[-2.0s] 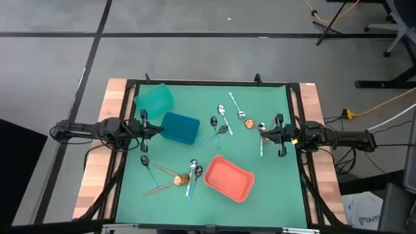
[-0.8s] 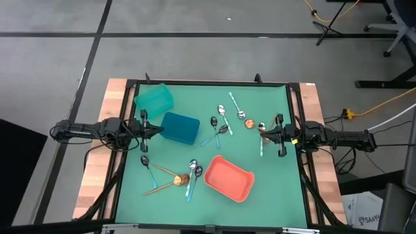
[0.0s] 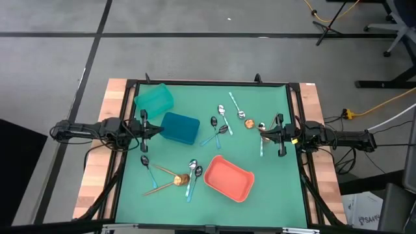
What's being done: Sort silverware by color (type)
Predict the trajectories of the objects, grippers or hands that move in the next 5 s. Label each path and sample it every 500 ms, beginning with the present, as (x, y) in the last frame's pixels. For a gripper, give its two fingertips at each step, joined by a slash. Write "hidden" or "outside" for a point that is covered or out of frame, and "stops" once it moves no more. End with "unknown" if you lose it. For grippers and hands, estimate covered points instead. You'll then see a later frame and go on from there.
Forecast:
robot's right gripper: (261, 134)/(261, 134) (261, 133)/(261, 128) (261, 129)/(263, 120) (262, 128)/(263, 119) (263, 127)/(265, 117) (258, 120)/(262, 109) (267, 119)/(268, 108) (270, 119)/(270, 109) (270, 127)/(268, 118) (270, 130)/(268, 122) (271, 131)/(269, 122)

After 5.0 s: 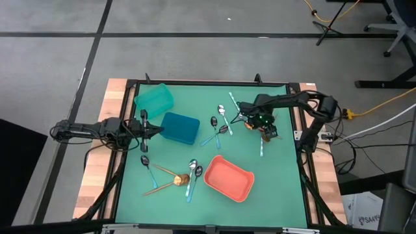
copper spoon: (269, 130) (268, 129) (268, 128) (269, 127) (271, 126) (271, 121) hidden (235, 158) (233, 168) (231, 177) (228, 178)
robot's right gripper: (271, 131)/(269, 122) (269, 131)/(268, 122) (269, 129)/(268, 125) (268, 127)/(267, 126) (270, 127)/(270, 126) (276, 121)/(276, 121) (253, 118)/(253, 118) (240, 147)/(240, 147) (233, 170)/(233, 170) (231, 179)/(231, 179) (228, 180)/(228, 180)

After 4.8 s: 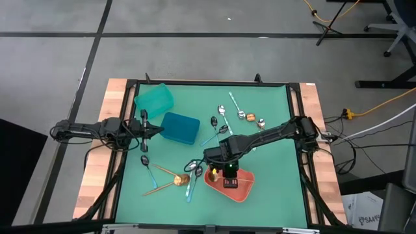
robot's right gripper: (228, 180)/(228, 180) (227, 179)/(227, 179) (227, 179)/(227, 178) (227, 180)/(227, 177) (227, 181)/(227, 175) (232, 178)/(232, 173) (240, 154)/(240, 148) (255, 137)/(256, 131) (265, 128)/(268, 124) (267, 130)/(270, 127) (263, 128)/(266, 125)

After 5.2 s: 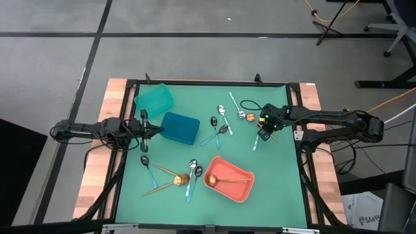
copper spoon: (260, 126) (260, 126) (260, 126) (259, 126) (259, 125) (251, 137) (243, 149) (237, 161) (236, 173) (232, 179) (230, 179)
robot's right gripper: (263, 129)/(266, 125) (263, 131)/(266, 128) (264, 131)/(266, 129) (264, 131)/(265, 130) (264, 129)/(264, 129) (258, 126)/(258, 126) (244, 140)/(244, 140) (248, 174)/(248, 174) (246, 185)/(246, 185) (237, 180)/(237, 180) (234, 179)/(234, 179)

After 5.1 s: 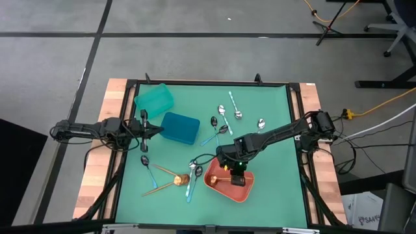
robot's left gripper: (164, 129)/(164, 129) (164, 129)/(164, 129) (164, 129)/(164, 129) (164, 129)/(164, 129) (164, 128)/(164, 128) (162, 122)/(161, 126) (162, 120)/(162, 123) (172, 130)/(173, 132) (162, 165)/(165, 166) (151, 177)/(155, 178) (148, 174)/(153, 175)
robot's right gripper: (233, 180)/(233, 179) (233, 177)/(233, 177) (233, 177)/(233, 177) (233, 178)/(233, 175) (233, 179)/(233, 174) (238, 162)/(238, 156) (248, 146)/(248, 140) (254, 143)/(255, 137) stops

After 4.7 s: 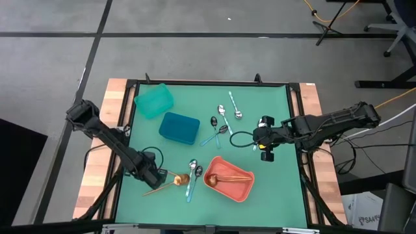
robot's left gripper: (148, 177)/(152, 178) (148, 174)/(152, 175) (148, 174)/(152, 174) (150, 174)/(150, 174) (149, 174)/(149, 174) (154, 169)/(154, 169) (158, 146)/(158, 146) (157, 121)/(157, 122) (157, 99)/(157, 99) (151, 99)/(151, 99) (151, 103)/(151, 104)

